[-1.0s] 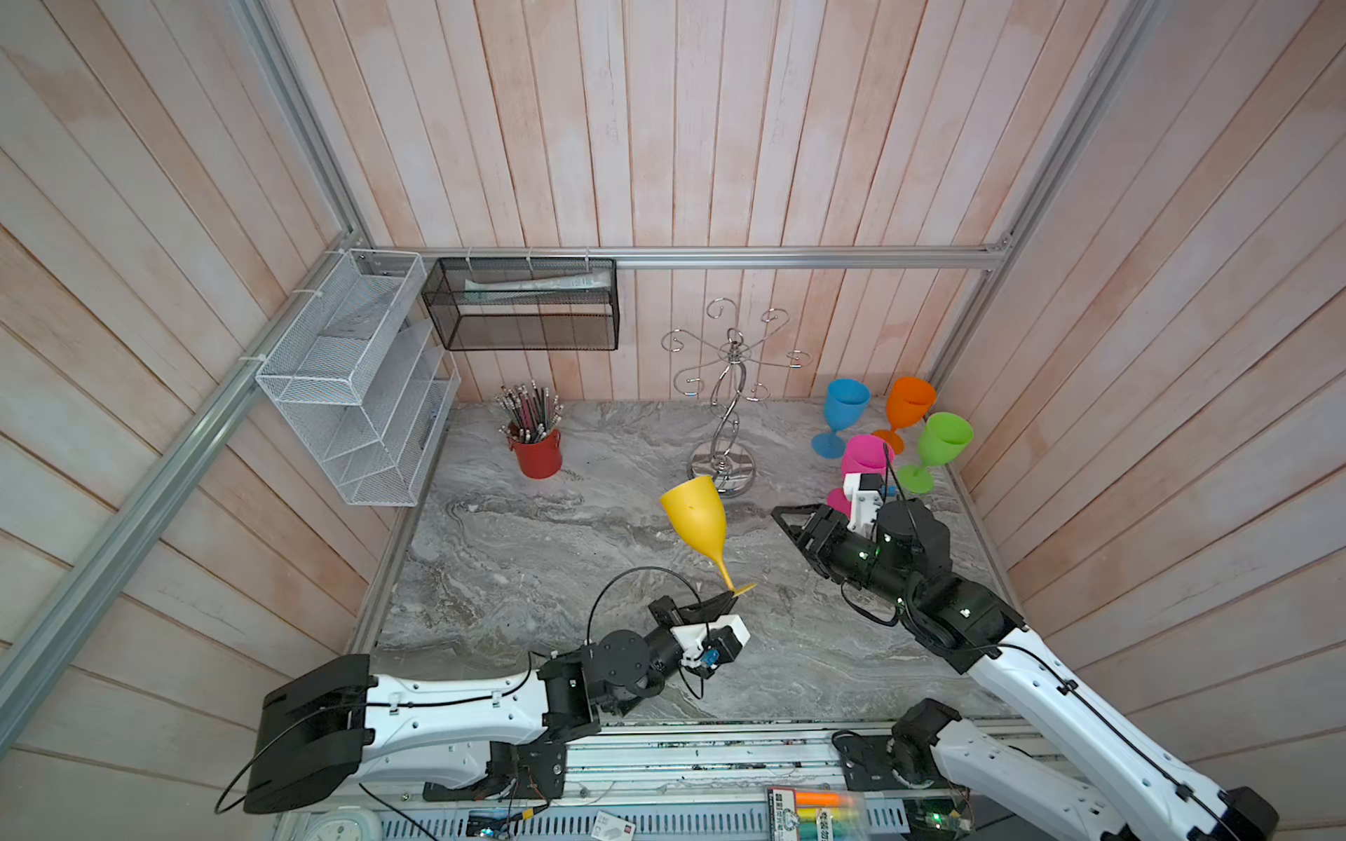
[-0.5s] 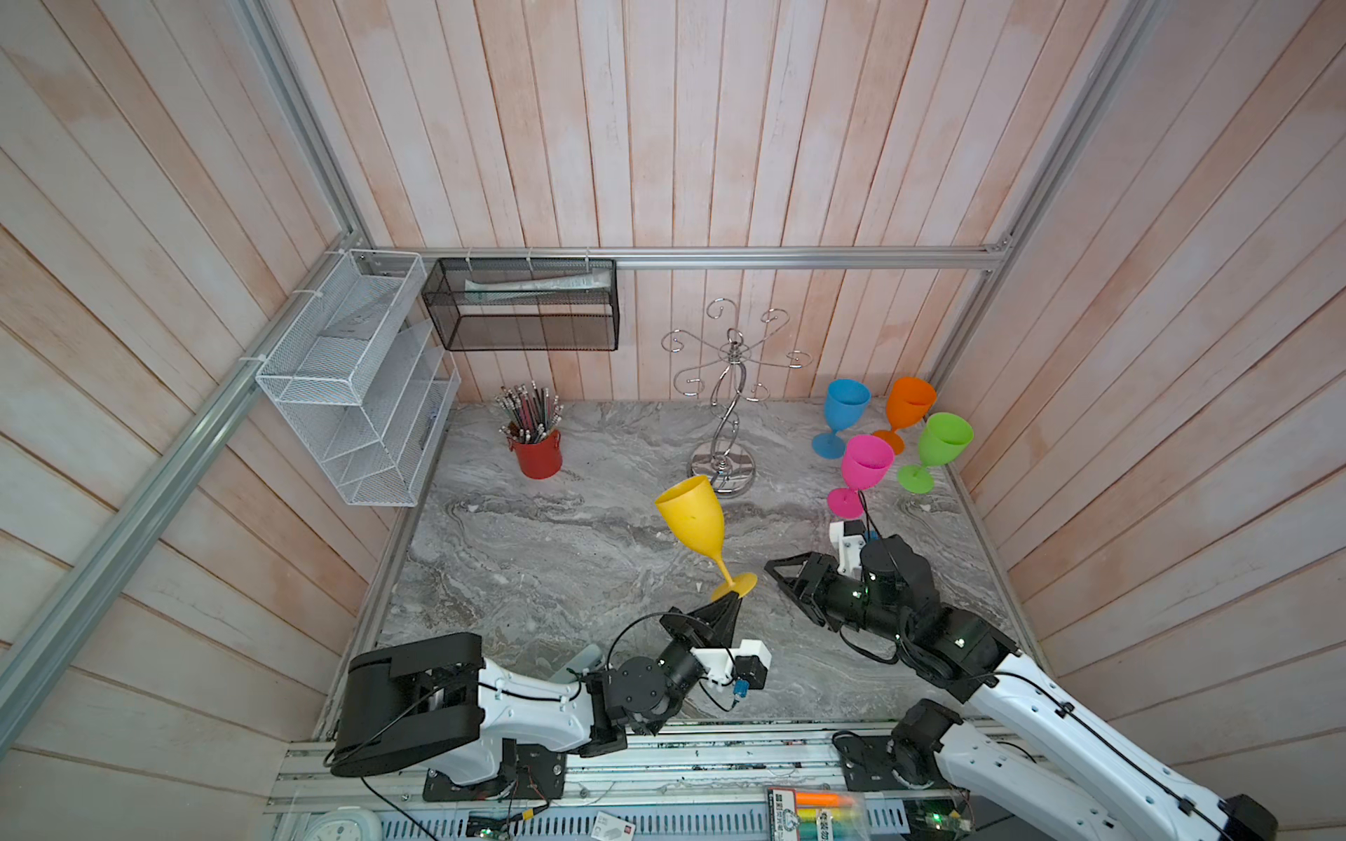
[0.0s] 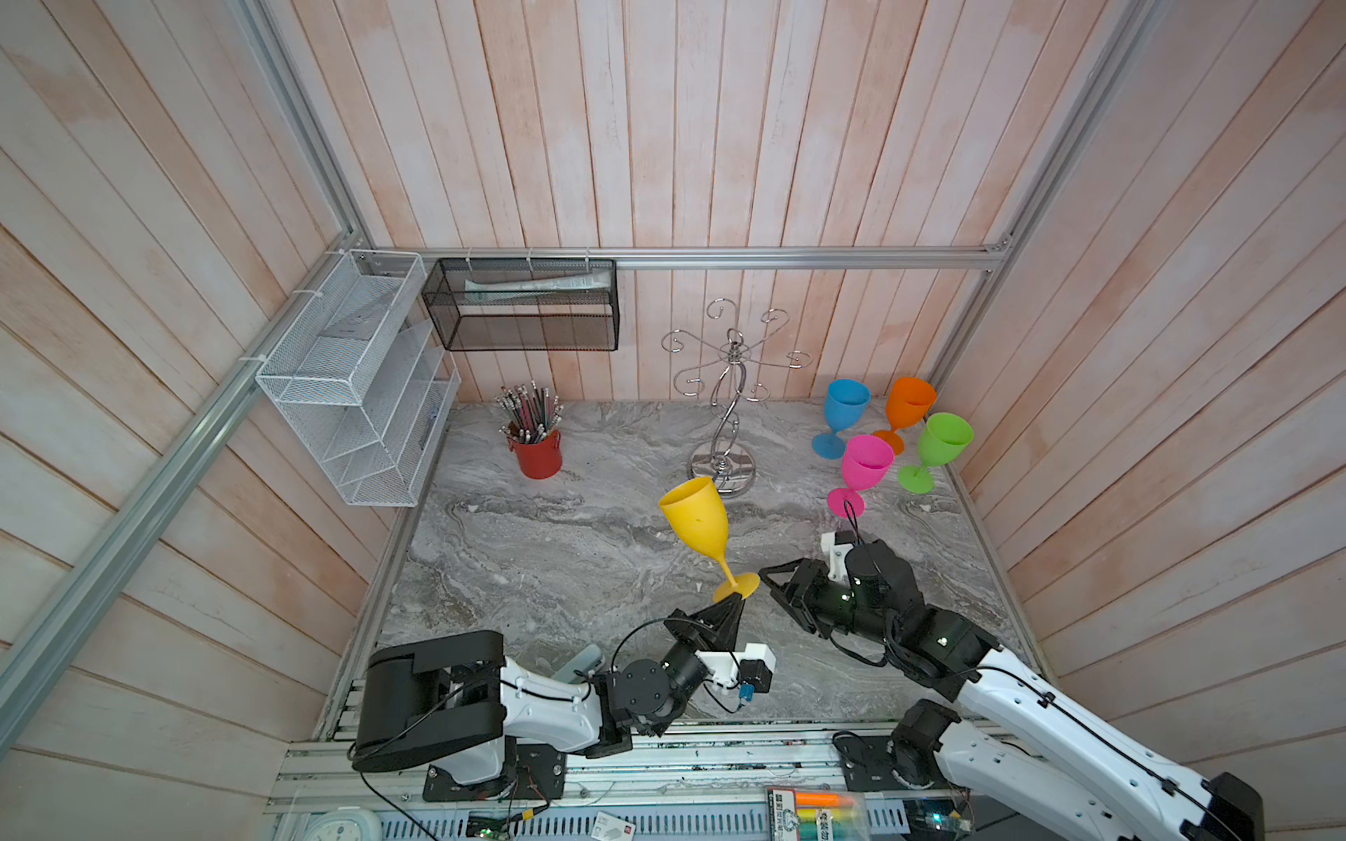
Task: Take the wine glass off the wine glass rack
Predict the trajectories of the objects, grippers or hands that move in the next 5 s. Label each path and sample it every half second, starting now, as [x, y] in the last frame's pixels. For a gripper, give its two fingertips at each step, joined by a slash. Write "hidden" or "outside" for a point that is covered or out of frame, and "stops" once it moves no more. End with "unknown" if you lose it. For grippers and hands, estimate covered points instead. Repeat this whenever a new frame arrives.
yellow plastic wine glass: [702, 526] [709, 532] [705, 541] [715, 546] [725, 551] [730, 554] [736, 556] [738, 557] [735, 565] [730, 577] [728, 583]
robot's left gripper: [740, 596]/[740, 597] [745, 598]/[746, 599] [747, 600]/[748, 600] [715, 572]/[749, 614] [691, 558]/[723, 601] [727, 563]/[743, 588] [733, 561]/[741, 573] [738, 562]/[739, 563] [734, 569]/[735, 570] [747, 566]/[748, 567] [753, 574]/[757, 578]
robot's right gripper: [761, 572]/[772, 590] [746, 575]/[757, 592] [741, 575]/[742, 576] [756, 571]/[756, 572] [768, 566]/[769, 566] [770, 564]/[770, 564] [772, 563]/[773, 563] [769, 563]/[775, 566] [775, 556]/[790, 562] [799, 529]/[822, 537] [823, 526]/[852, 535]

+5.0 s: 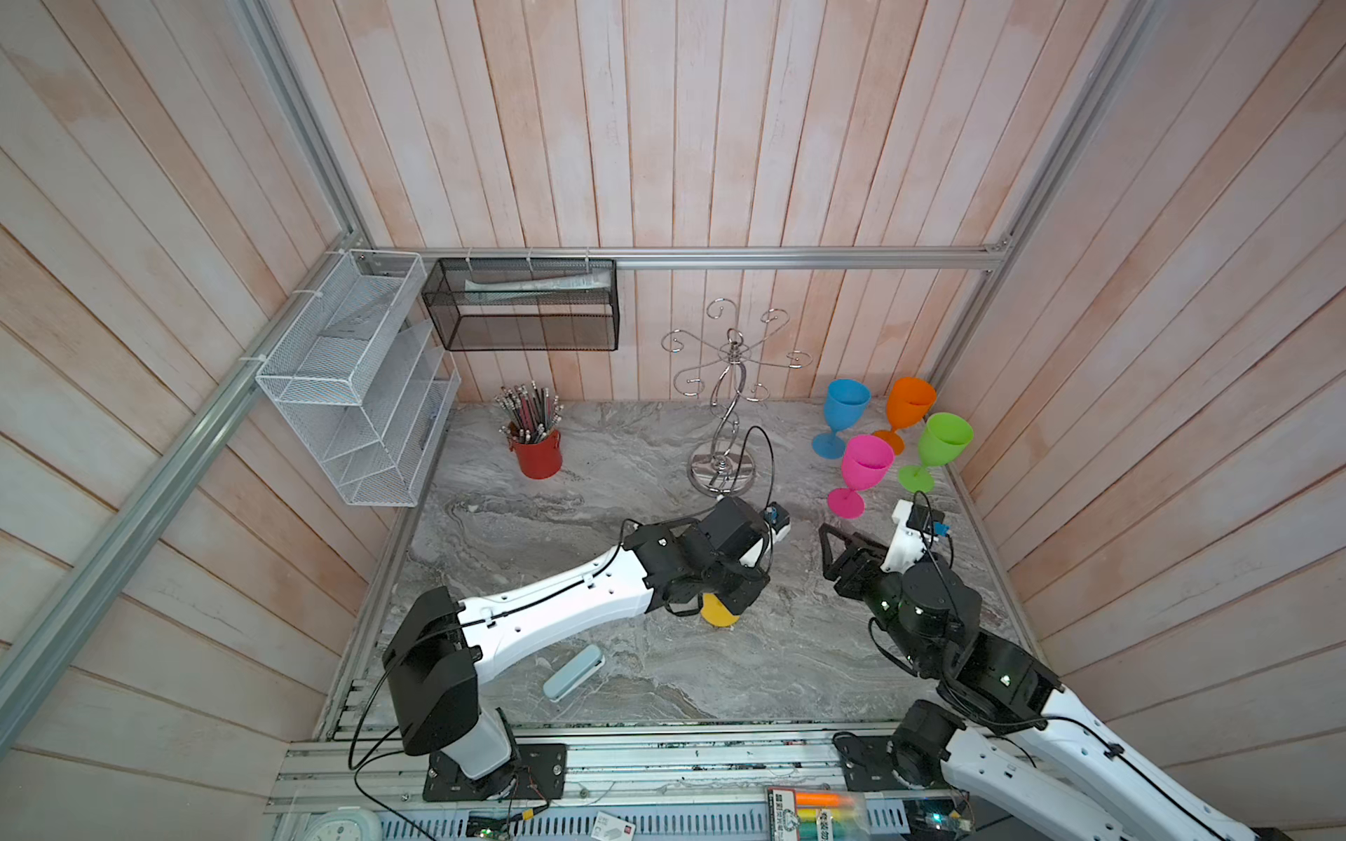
robot's left gripper: [753, 574]/[755, 576] [722, 542]/[766, 584] [572, 506]/[635, 523] [486, 544]/[546, 528] [482, 536]/[538, 520] [481, 535]/[534, 518] [485, 518]/[537, 505] stops
robot's right gripper: [823, 526]/[852, 535] [824, 524]/[864, 533] [853, 502]/[905, 514] [906, 518]/[954, 539] [902, 527]/[948, 549] [911, 513]/[957, 537] [904, 510]/[951, 531] [897, 505]/[943, 523] [896, 505]/[942, 523] [891, 505]/[937, 521] [876, 508]/[923, 519]

